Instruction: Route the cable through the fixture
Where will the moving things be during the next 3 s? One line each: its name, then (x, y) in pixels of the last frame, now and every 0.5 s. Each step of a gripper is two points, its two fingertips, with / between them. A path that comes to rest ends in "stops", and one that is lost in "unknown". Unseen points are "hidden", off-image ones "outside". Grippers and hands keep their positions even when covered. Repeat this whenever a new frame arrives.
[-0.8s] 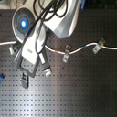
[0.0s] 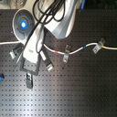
white cable with colored bands: (58, 52) (58, 52) (58, 52) (58, 53) (58, 53) (57, 54) (57, 55)
robot's right gripper: (41, 41)/(42, 40) (39, 43)/(39, 42) (40, 48)/(41, 47) (36, 46)/(37, 45) (35, 49)/(36, 48) (36, 47)/(36, 47) (35, 43)/(36, 42)

